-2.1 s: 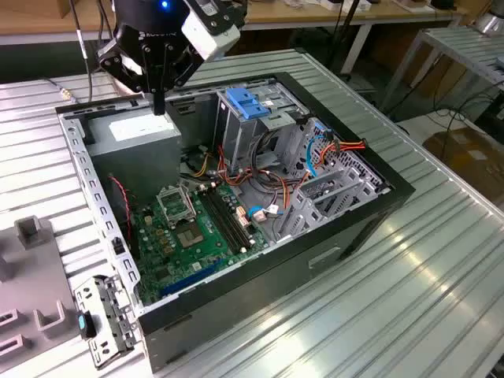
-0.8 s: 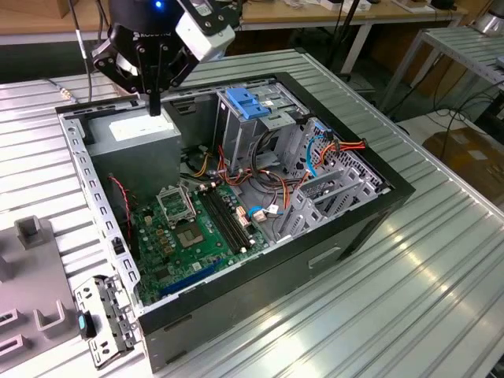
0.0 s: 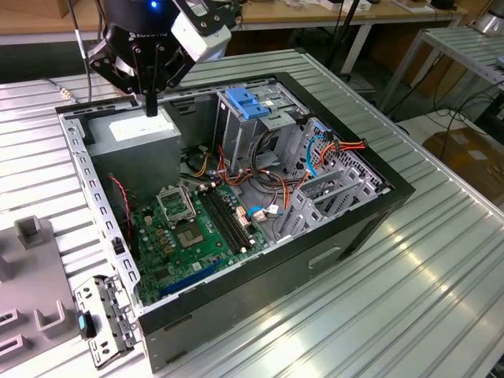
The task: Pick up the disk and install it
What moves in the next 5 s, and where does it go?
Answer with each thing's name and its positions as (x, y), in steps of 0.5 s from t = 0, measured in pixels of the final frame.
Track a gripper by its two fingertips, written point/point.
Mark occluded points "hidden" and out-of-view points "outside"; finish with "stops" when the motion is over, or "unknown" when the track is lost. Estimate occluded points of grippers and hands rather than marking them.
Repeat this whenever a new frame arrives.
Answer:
gripper: (152, 113)/(152, 114) (150, 114)/(150, 114) (148, 114)/(147, 114) (146, 115)/(145, 115) (144, 115)/(144, 115) (142, 116)/(142, 116) (139, 116)/(139, 116) (137, 117)/(136, 117) (134, 117)/(134, 117) (132, 118)/(131, 118) (129, 118)/(128, 118)

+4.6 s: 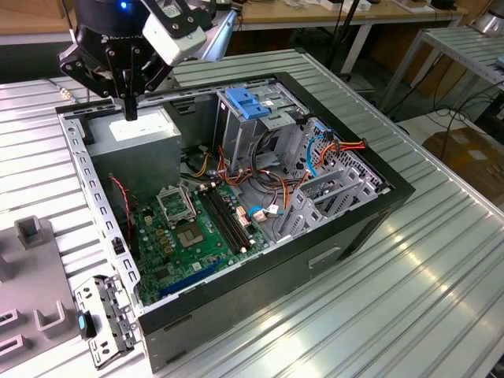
gripper: (131, 118)/(131, 118) (128, 119)/(127, 119) (125, 119)/(124, 119) (121, 120)/(121, 120) (118, 121)/(118, 121) (114, 121)/(113, 122) (109, 122)/(109, 123) (106, 123)/(105, 123) (102, 124)/(102, 124) (98, 125)/(97, 125) (94, 126)/(93, 126)

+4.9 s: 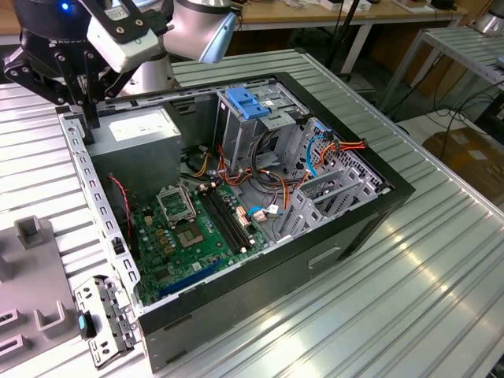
gripper: (95, 125)/(94, 126) (91, 126)/(91, 126) (88, 127)/(87, 127) (85, 128)/(84, 128) (82, 128)/(82, 128) (79, 129)/(78, 129) (75, 130)/(74, 130) (69, 131)/(68, 131) (59, 133)/(58, 133) (47, 134)/(46, 134) (38, 135)/(37, 135)

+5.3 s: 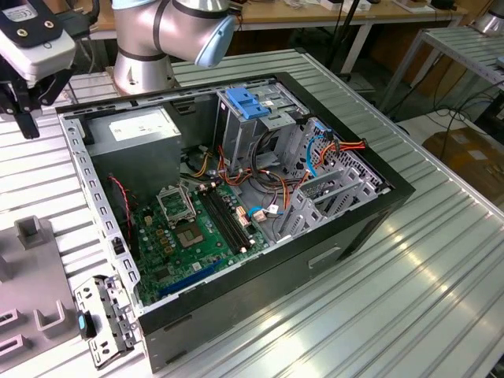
gripper: (33, 135)/(33, 136) (24, 137)/(23, 137) (15, 139)/(14, 139) (7, 141)/(6, 141) outside outside outside outside outside outside outside

